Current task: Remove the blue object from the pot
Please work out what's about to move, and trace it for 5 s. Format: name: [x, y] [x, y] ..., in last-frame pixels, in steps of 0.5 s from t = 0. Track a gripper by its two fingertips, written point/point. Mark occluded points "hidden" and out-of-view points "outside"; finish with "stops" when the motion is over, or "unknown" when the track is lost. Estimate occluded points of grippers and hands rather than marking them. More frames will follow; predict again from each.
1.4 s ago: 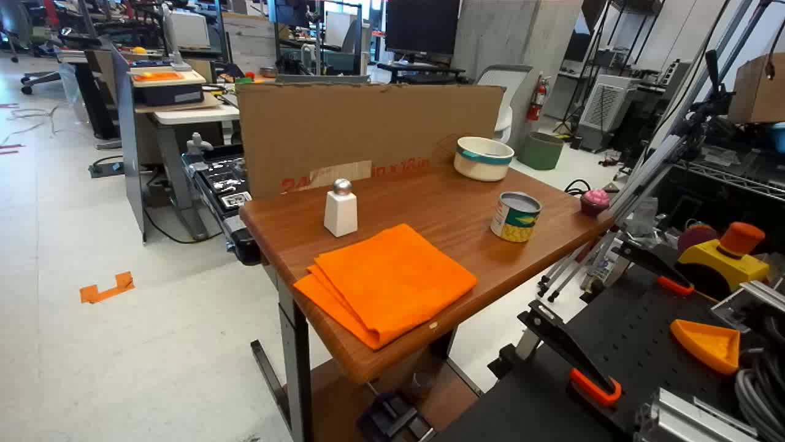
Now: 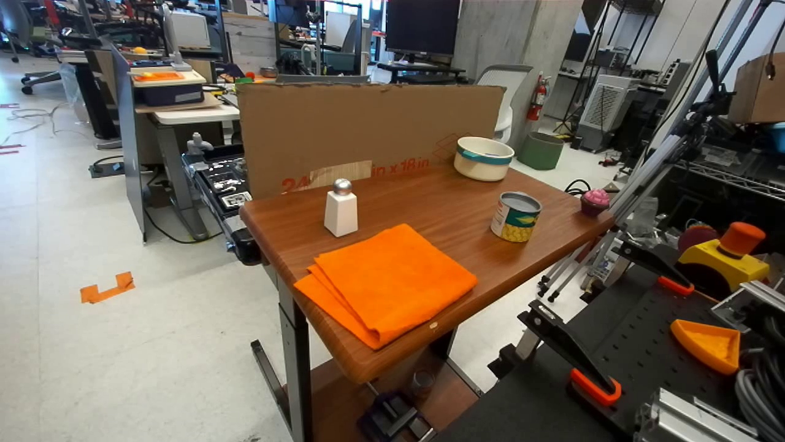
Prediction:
gripper: outside [668, 10]/outside [577, 56]/[542, 43] [534, 102]/[501, 97] [514, 129]/[484, 128] [505, 138]/[475, 140] [501, 145]/[471, 147] [499, 152]/[470, 154] [499, 159]/[474, 162] [492, 165]/[480, 167] [487, 144]/[475, 146]

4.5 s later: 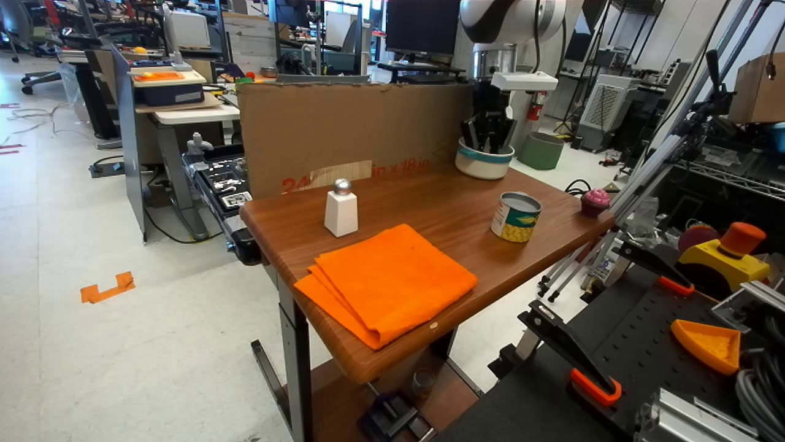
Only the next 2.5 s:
small blue block: hidden [486, 143] [495, 112] [521, 145] [546, 178] [567, 205]
gripper: [492, 165]/[480, 167] [488, 141]/[475, 143] [497, 112]/[484, 113] [536, 156]/[523, 159] [555, 195]/[542, 200] [570, 203]/[555, 212]

